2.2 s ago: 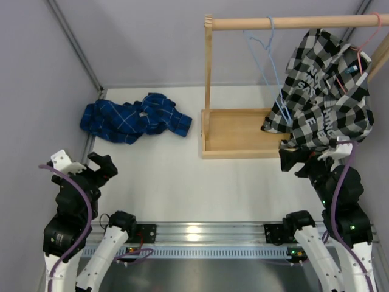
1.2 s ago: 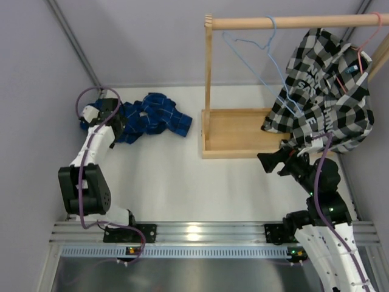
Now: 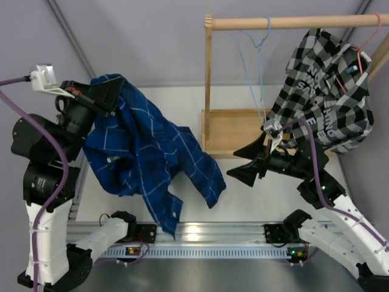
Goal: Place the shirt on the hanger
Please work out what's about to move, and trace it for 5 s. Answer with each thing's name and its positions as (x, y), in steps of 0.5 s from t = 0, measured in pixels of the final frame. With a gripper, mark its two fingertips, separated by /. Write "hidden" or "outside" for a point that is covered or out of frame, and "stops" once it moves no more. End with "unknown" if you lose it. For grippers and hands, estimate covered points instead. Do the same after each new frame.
blue plaid shirt: (149, 152) (164, 174) (177, 188) (186, 194) (192, 193) (192, 194) (193, 195) (192, 192) (196, 190) stops
light blue wire hanger: (256, 68) (261, 69) (265, 70) (266, 71) (268, 71) (257, 69) (264, 68) (266, 69) (260, 69) (256, 69) (255, 67)
robot's left gripper: (122, 77)/(122, 77) (213, 162)/(213, 162) (168, 135)/(191, 134) (126, 156)/(148, 149) (156, 176)/(175, 176) (149, 174)/(169, 174) (146, 174)/(166, 174) (160, 172)/(177, 178) (178, 158)/(192, 161) (189, 160)/(207, 165) (192, 156)/(193, 156)
robot's right gripper: (227, 171)/(233, 153) (226, 166)/(239, 154) (216, 176)/(230, 168) (203, 166)/(205, 165) (244, 147)/(245, 147) (221, 163)/(234, 153) (197, 186)/(204, 171) (193, 162)/(193, 162) (202, 118)/(203, 117) (199, 126)/(200, 125) (203, 130)/(204, 130)

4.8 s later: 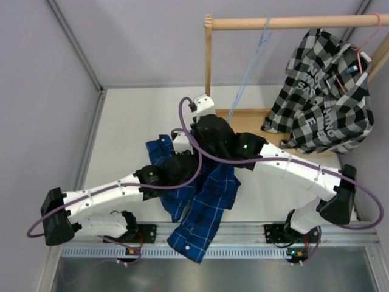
blue plaid shirt: (198, 189) (196, 188) (181, 161) (188, 201) (188, 202) (188, 202) (188, 199) (188, 197) stops
light blue wire hanger: (253, 68) (260, 66) (259, 69) stops
robot's left gripper: (191, 159)/(202, 159) (168, 145)/(169, 145) (141, 74)/(142, 74) (210, 162)/(210, 163) (217, 164)/(217, 165) (215, 171)/(215, 172) (194, 151)/(213, 164) (196, 164)/(212, 166) (203, 171)/(215, 174) (194, 168)/(206, 168) (195, 167)/(195, 167)
robot's right gripper: (199, 129)/(200, 128) (201, 140)/(202, 140) (235, 108)/(236, 107) (226, 169)/(238, 161) (226, 175)/(243, 163) (221, 171)/(230, 160) (221, 159)/(221, 158) (217, 149)/(217, 149) stops

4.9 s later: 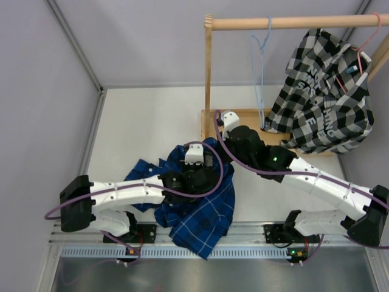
light blue wire hanger: (259, 70) (261, 70) (258, 69) (262, 70) (258, 69) (261, 69) (267, 67) (253, 107) (239, 146) (237, 160) (243, 163)
robot's left gripper: (196, 167)/(197, 167) (191, 169)/(191, 169) (193, 173)/(193, 173) (194, 175)/(194, 175) (193, 176)/(193, 176) (192, 176)/(192, 176) (191, 174)/(191, 174) (186, 169)/(186, 169) (179, 149)/(179, 149) (186, 150)/(186, 150) (188, 150)/(188, 150)
robot's right gripper: (217, 147)/(218, 147) (216, 151)/(232, 140) (257, 97)/(282, 90) (251, 96)/(264, 92) (259, 94)/(262, 93) (262, 96)/(264, 96) (271, 90)/(272, 90) (275, 83)/(275, 83) (259, 162)/(260, 162) (254, 185)/(254, 184) (260, 185)/(261, 184)

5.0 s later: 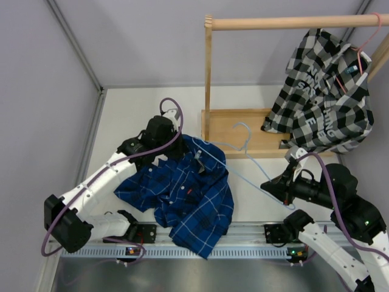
blue plaid shirt: (182, 192) (182, 192) (183, 193) (183, 194) (182, 194) (176, 192) (174, 187) (173, 183) (178, 185) (178, 194) (179, 198)
light blue wire hanger: (243, 163) (241, 164) (236, 164) (229, 163) (202, 160) (183, 155) (185, 149) (190, 148) (203, 158) (209, 172) (210, 178)
robot's left gripper: (188, 150)/(188, 150) (192, 153)/(192, 153) (188, 148)/(188, 148) (202, 162)/(202, 162) (194, 161)/(194, 161) (183, 157)/(183, 157) (186, 153)/(187, 154) (161, 128)/(180, 152) (187, 134)/(197, 162) (197, 151)/(199, 178) (201, 170)/(200, 185)
robot's right gripper: (261, 185)/(261, 184) (256, 186)/(256, 186) (257, 190)/(257, 189) (248, 181)/(248, 181) (225, 171)/(225, 171) (204, 162)/(204, 161) (204, 161)/(204, 161) (207, 162)/(207, 161) (219, 170)/(219, 170) (227, 185)/(228, 185) (230, 191)/(230, 190)

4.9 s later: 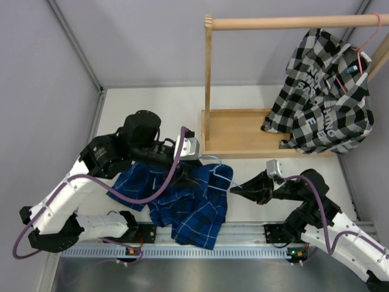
blue plaid shirt: (179, 197) (179, 200) (177, 195) (178, 189) (178, 187) (179, 185) (179, 184) (186, 181) (191, 179) (192, 176) (190, 172)
light blue wire hanger: (210, 178) (209, 181) (202, 164) (201, 146) (202, 139) (199, 138) (199, 139) (195, 148) (190, 155) (195, 148) (193, 138)
robot's left gripper: (201, 167)/(200, 184) (200, 180)/(200, 181) (189, 160)/(189, 161) (191, 144)/(191, 145) (193, 140)/(193, 141) (189, 139)/(189, 139) (190, 141)/(190, 141) (186, 150)/(187, 150) (181, 164)/(181, 164) (184, 155)/(184, 155) (183, 152)/(184, 153)
robot's right gripper: (230, 190)/(230, 189) (231, 191)/(231, 190) (239, 183)/(248, 160) (222, 173)/(227, 169) (207, 177)/(211, 176) (210, 165)/(215, 164) (212, 162)/(215, 162) (236, 140)/(236, 140) (241, 131)/(241, 130) (242, 122)/(243, 122) (234, 130)/(235, 130)

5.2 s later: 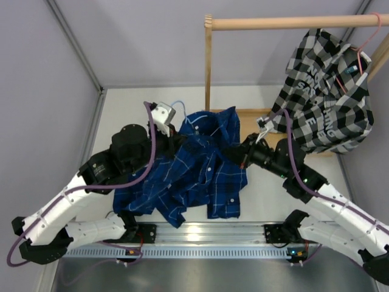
blue plaid shirt: (188, 169) (196, 170) (198, 181) (200, 190) (203, 193) (209, 182) (214, 179) (216, 179) (215, 181) (216, 192) (216, 194)
light blue wire hanger: (191, 133) (215, 134) (226, 158) (231, 175) (236, 177) (245, 167) (250, 164) (257, 165) (256, 167) (259, 180) (258, 184)
robot's left gripper: (185, 136)/(185, 136) (210, 134)/(211, 134) (219, 151)/(219, 151) (222, 175)/(221, 176) (220, 153)/(218, 178) (152, 138)/(173, 147) (164, 137)/(164, 137) (156, 131)/(169, 129) (208, 120)/(220, 145) (229, 151)/(230, 179) (229, 171)/(228, 176)
robot's right gripper: (222, 150)/(222, 150) (219, 168)/(223, 161) (263, 175)/(270, 153) (226, 164)/(228, 153) (226, 161)/(226, 160) (246, 140)/(246, 139) (253, 140)/(253, 139) (264, 141)/(265, 140) (259, 145)/(260, 144) (259, 163)/(260, 162) (258, 174)/(258, 173)

